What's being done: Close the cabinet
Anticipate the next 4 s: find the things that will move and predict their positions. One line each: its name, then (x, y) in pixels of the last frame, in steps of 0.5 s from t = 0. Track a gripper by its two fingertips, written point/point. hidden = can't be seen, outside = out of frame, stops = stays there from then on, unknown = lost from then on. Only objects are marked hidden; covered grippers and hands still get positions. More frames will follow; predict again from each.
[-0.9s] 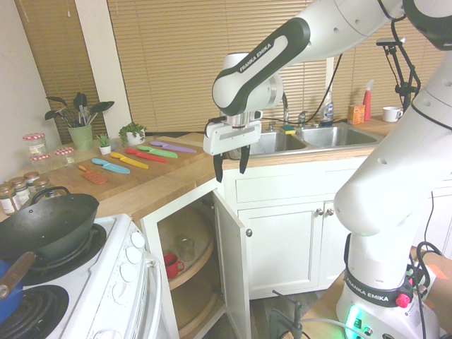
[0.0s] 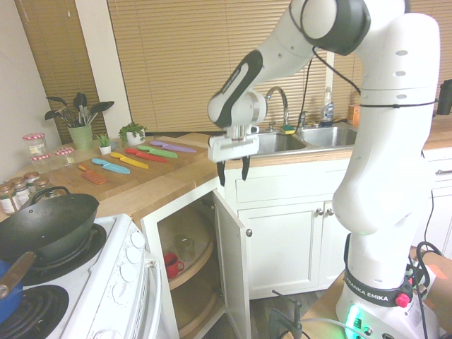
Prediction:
white cabinet door: (234, 270) (234, 270) (234, 270) (234, 270) (234, 270) (234, 270) (233, 271) (225, 274) (212, 276)
robot gripper: (223, 186)/(244, 180) (239, 215)/(260, 210) (242, 224)/(261, 220) (241, 220)/(256, 216) (244, 218)/(253, 216) (245, 217)/(249, 217) (239, 221)/(242, 220) (228, 228)/(230, 227) (208, 230)/(211, 229)

